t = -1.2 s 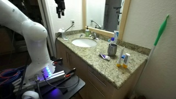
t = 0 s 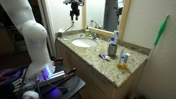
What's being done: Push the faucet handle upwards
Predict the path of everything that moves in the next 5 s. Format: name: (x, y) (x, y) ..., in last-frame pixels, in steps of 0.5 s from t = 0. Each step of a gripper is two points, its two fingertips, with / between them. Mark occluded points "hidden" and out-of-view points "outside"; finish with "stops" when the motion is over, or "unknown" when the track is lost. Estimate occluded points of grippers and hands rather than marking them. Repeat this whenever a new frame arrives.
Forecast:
black robot gripper: (72, 20)/(77, 20) (76, 23)/(80, 23) (79, 26)/(83, 27) (81, 28)/(85, 28) (84, 29)/(89, 30) (86, 30)/(90, 31) (88, 31)/(91, 32) (89, 32)/(92, 33) (90, 33)/(92, 33) stops

